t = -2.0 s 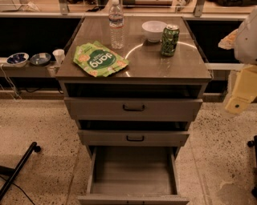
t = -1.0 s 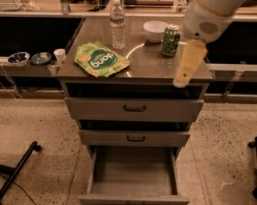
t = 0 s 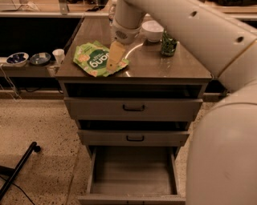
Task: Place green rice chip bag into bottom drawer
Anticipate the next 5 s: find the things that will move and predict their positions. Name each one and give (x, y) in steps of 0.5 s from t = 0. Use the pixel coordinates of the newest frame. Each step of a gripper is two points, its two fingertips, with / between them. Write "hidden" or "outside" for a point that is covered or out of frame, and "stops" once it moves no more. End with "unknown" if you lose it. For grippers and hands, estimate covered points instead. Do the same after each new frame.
green rice chip bag: (100, 59) (100, 59) (100, 59) (100, 59) (102, 58) (97, 58) (91, 58) (88, 58) (86, 58) (99, 78) (113, 92)
robot gripper: (110, 72)/(115, 58) (97, 77)/(105, 59) (94, 80)/(102, 62) (97, 82)/(104, 65) (102, 84)/(107, 70) (103, 81)/(106, 72) (105, 72)/(107, 67) (105, 72)/(107, 67) (105, 72)/(107, 67) (119, 89)/(120, 84) (133, 100)/(134, 95)

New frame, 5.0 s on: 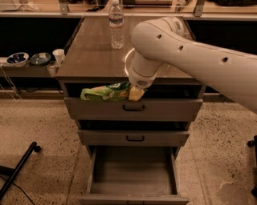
green rice chip bag: (113, 92) (125, 110) (133, 122) (140, 130) (147, 139) (149, 146) (150, 150) (148, 157) (147, 163) (146, 167) (144, 168)
robot gripper: (133, 100)/(134, 95) (144, 117)/(145, 113) (151, 129)/(151, 124) (156, 137)/(156, 132) (161, 146)/(161, 141) (162, 153)/(162, 147) (163, 157)/(163, 151) (161, 163)/(161, 158) (159, 169)/(159, 164) (156, 174)/(156, 168) (152, 175)/(152, 169)

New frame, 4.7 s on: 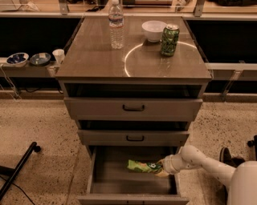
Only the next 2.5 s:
green rice chip bag: (145, 167) (143, 168) (141, 171) (140, 175) (140, 178) (141, 181)
robot gripper: (155, 174)/(155, 168) (151, 176)/(151, 169) (149, 179)/(150, 167) (148, 183)/(150, 163) (149, 186)/(151, 159) (151, 189)/(153, 156)

